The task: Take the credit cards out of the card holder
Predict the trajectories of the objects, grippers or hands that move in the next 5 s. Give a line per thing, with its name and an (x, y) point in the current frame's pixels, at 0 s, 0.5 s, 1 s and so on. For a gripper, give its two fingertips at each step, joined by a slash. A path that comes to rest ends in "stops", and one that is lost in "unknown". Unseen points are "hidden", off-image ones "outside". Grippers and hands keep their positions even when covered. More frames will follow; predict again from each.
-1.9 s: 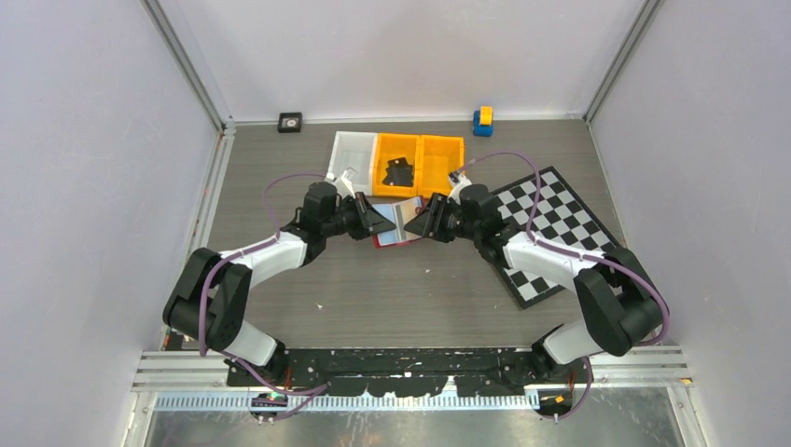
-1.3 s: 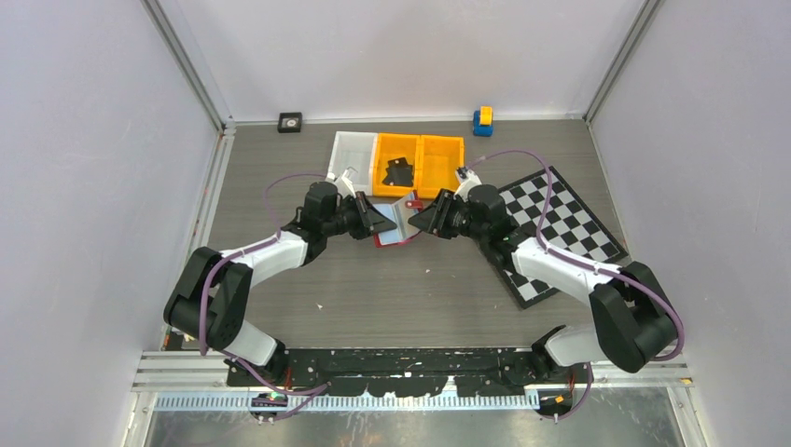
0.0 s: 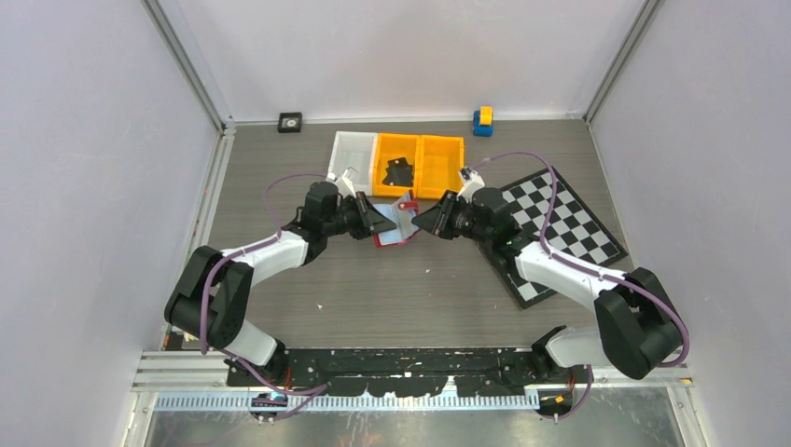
red card holder: (397, 220) (398, 221) (401, 222) (403, 221) (404, 224) (404, 228) (405, 228) (408, 225) stops
robot's left gripper: (394, 226)/(395, 225) (393, 226)/(394, 226) (396, 227)/(397, 227) (399, 225)/(400, 224) (395, 228)/(409, 222) (398, 232)/(418, 225) (395, 233)/(416, 226) (397, 226)/(403, 224) (399, 221)/(400, 221) (392, 225)/(393, 225) (391, 226)/(391, 226)
robot's right gripper: (413, 221)/(415, 221) (408, 223)/(417, 225) (403, 226)/(419, 230) (409, 229)/(412, 230) (411, 236)/(415, 235) (421, 233)/(425, 232) (421, 233)/(426, 233) (422, 228)/(426, 228) (422, 226)/(425, 227) (427, 221)/(441, 227) (441, 205)/(454, 210)

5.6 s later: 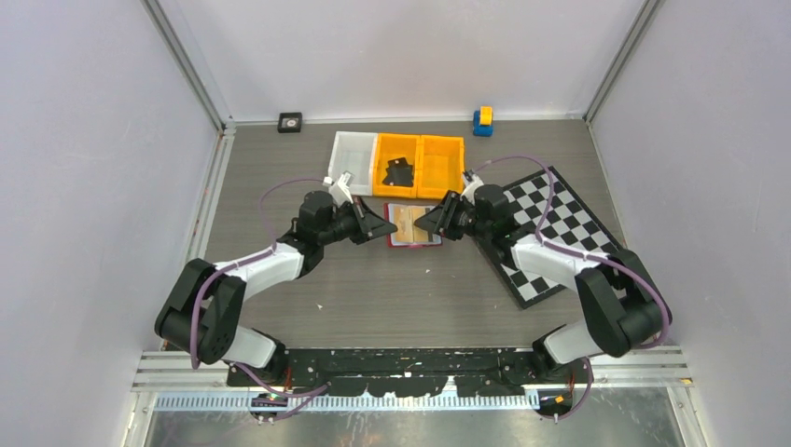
red card holder: (414, 225) (412, 222) (410, 220) (406, 216) (410, 214) (414, 214) (414, 214) (411, 216) (397, 212) (387, 211) (378, 211)
gold credit card: (407, 225) (406, 222) (404, 220) (401, 215) (404, 212) (405, 212) (407, 212) (404, 214) (413, 210) (420, 210) (428, 209)
robot's left gripper: (395, 227)/(395, 227) (393, 224)/(393, 224) (393, 221)/(394, 221) (391, 218)/(392, 218) (394, 216)/(394, 216) (394, 216)/(395, 216) (394, 216)/(395, 216) (391, 217)/(391, 216) (385, 214)/(385, 214) (381, 220)/(381, 219) (375, 220)/(375, 220)
robot's right gripper: (416, 223)/(422, 225) (417, 215)/(421, 218) (413, 211)/(416, 214) (409, 212)/(412, 215) (406, 211)/(408, 214) (410, 211)/(410, 211) (411, 211)/(411, 211) (413, 211)/(413, 211) (421, 208)/(421, 208) (425, 210)/(426, 210) (436, 215)/(436, 215)

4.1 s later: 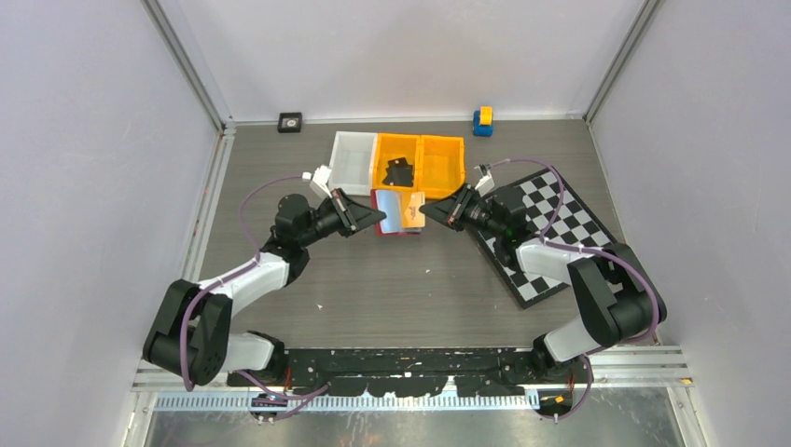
red card holder: (394, 211) (385, 211) (376, 211) (370, 212) (373, 215) (372, 217) (369, 219) (361, 220) (340, 214) (332, 214) (316, 215)
gold credit card: (414, 210) (422, 209) (429, 209) (436, 202) (440, 174) (441, 164) (441, 166) (442, 167) (444, 161) (437, 157) (393, 144)
joined white and orange bins: (397, 164) (397, 164) (397, 164) (397, 164) (397, 165) (397, 165) (397, 165) (397, 165) (397, 165) (394, 165) (381, 165)
robot's left gripper: (384, 214)/(384, 214) (380, 220)/(380, 220) (371, 218)/(372, 218) (361, 216)/(362, 215) (362, 217)/(362, 217) (366, 221)/(367, 221) (365, 219)/(365, 219) (355, 223)/(356, 223) (332, 215)/(332, 215) (331, 216)/(331, 216) (314, 218)/(314, 218)
robot's right gripper: (421, 209)/(422, 209) (427, 211)/(427, 211) (437, 216)/(437, 216) (443, 193)/(444, 194) (447, 167)/(447, 167) (442, 161)/(443, 161) (441, 164)/(442, 165) (445, 165)/(445, 165) (445, 159)/(446, 159) (445, 158)/(445, 158) (389, 144)/(389, 144)

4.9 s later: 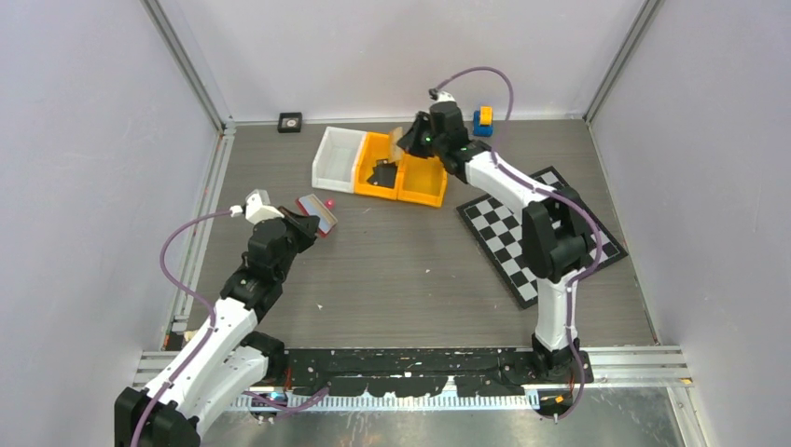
gold credit card: (397, 143) (372, 150) (348, 158) (344, 164) (349, 166) (358, 168) (359, 168) (360, 172) (359, 197) (357, 192) (366, 177)
joined white and orange bins: (381, 165) (381, 165) (381, 165) (381, 166) (386, 167) (398, 169) (398, 169) (400, 174) (405, 196) (403, 190) (411, 177)
black cards: (383, 174) (383, 174) (382, 174) (383, 174) (389, 176) (399, 178) (399, 178) (402, 181) (406, 201) (403, 196) (411, 186)
chessboard: (541, 237) (541, 237) (541, 237) (541, 237) (541, 237) (541, 237) (541, 237) (543, 239) (552, 249) stops
robot's left gripper: (315, 217)/(315, 217) (306, 223)/(306, 222) (305, 223)/(306, 223) (307, 224)/(307, 224) (308, 224)/(308, 224) (309, 223)/(310, 223) (310, 223)/(311, 223) (311, 224)/(311, 224) (311, 224)/(312, 224) (311, 224)/(311, 224) (299, 222)/(300, 221)
robot's right gripper: (399, 145)/(399, 145) (360, 151)/(360, 152) (349, 144)/(356, 147) (365, 149)/(383, 156) (383, 157)/(409, 163) (396, 164)/(423, 168) (400, 163)/(428, 166) (418, 179)/(425, 180) (424, 204)/(433, 203) (421, 191)/(431, 190) (431, 185)/(440, 186)

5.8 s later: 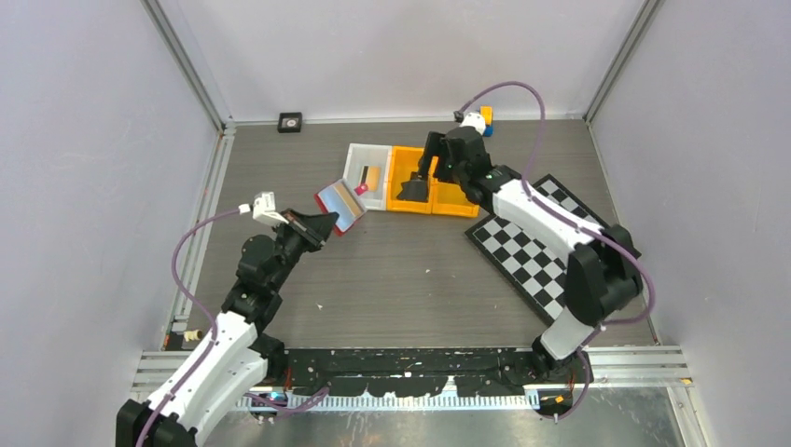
red card holder: (341, 206) (383, 213) (402, 212) (401, 208) (403, 205) (401, 204) (402, 208) (405, 214) stops
robot's left gripper: (334, 213)/(335, 213) (384, 218)/(384, 218) (394, 214)/(394, 214) (390, 213)/(390, 213) (392, 210)/(392, 210) (383, 208)/(383, 208) (385, 217)/(385, 217) (388, 221)/(389, 221) (390, 219)/(391, 219) (384, 218)/(385, 218) (344, 224)/(363, 215)
robot's right gripper: (421, 164)/(451, 169) (433, 218)/(460, 224) (413, 212)/(434, 217) (420, 202)/(429, 211) (419, 199)/(422, 210) (425, 195)/(425, 203) (426, 198)/(427, 202) (426, 204)/(430, 208) (420, 206)/(424, 210) stops

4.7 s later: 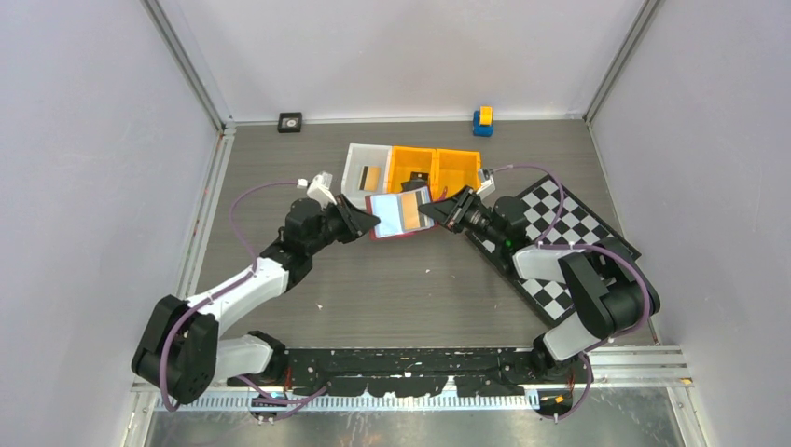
red card holder: (400, 214) (410, 214) (421, 212) (424, 212) (420, 217) (414, 221) (410, 226) stops
robot's left gripper: (374, 218)/(377, 217) (350, 218)/(366, 212) (375, 223)/(388, 220) (369, 218)/(390, 216) (396, 229)/(411, 228) (401, 228)/(413, 227) (401, 230)/(412, 228) (393, 228)/(401, 225) (384, 218)/(389, 218) (404, 227)/(409, 226) (407, 225)/(411, 223)
robot's right gripper: (420, 207)/(421, 209) (427, 207)/(429, 208) (439, 211)/(441, 213) (442, 211)/(444, 213) (437, 212)/(439, 214) (430, 219)/(432, 220) (426, 219)/(428, 220) (424, 219)/(425, 221) (424, 220)/(426, 222) (423, 219)/(425, 221) (422, 214)/(423, 216)

